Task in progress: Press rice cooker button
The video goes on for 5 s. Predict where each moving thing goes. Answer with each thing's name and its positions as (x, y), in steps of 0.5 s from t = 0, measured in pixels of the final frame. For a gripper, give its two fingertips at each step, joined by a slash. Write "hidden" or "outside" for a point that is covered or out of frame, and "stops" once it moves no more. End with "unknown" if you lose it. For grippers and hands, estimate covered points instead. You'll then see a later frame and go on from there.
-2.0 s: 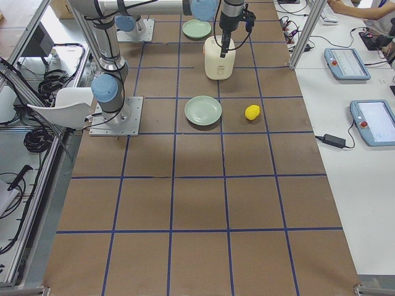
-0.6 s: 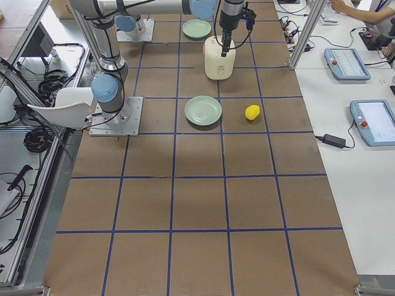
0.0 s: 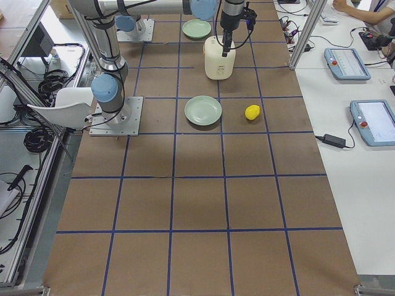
robot's right gripper: (224, 43)/(224, 56) (225, 48)/(226, 54) (222, 47)/(222, 47) (219, 50)/(219, 50) (218, 48)/(218, 48) (221, 45)/(221, 45) (221, 48)/(221, 48) (221, 49)/(221, 49) stops

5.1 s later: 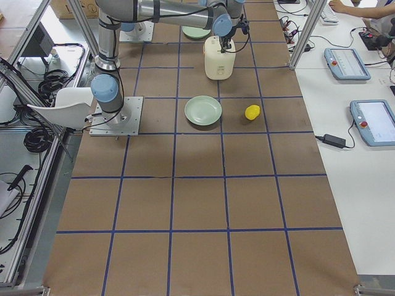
cream rice cooker lid: (220, 45) (220, 43) (220, 42) (219, 36) (218, 28) (218, 23) stops
robot's right gripper: (222, 52)/(222, 52) (223, 51)/(223, 51) (221, 44)/(222, 50) (224, 29)/(228, 41) (239, 26)/(243, 39) (246, 39)/(251, 52) (238, 43)/(242, 57) (234, 43)/(239, 56) (234, 43)/(239, 56) (238, 42)/(243, 56) (240, 43)/(244, 56)

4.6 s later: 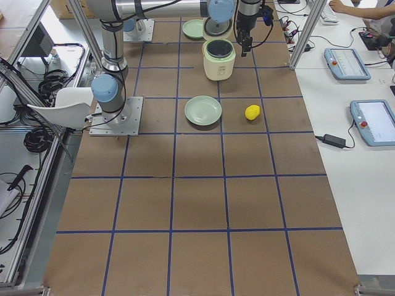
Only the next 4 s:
robot's right gripper: (239, 42)/(243, 56) (240, 43)/(244, 56) (240, 43)/(244, 56) (237, 37)/(242, 49) (222, 31)/(228, 43) (213, 32)/(218, 44) (212, 33)/(217, 45) stops

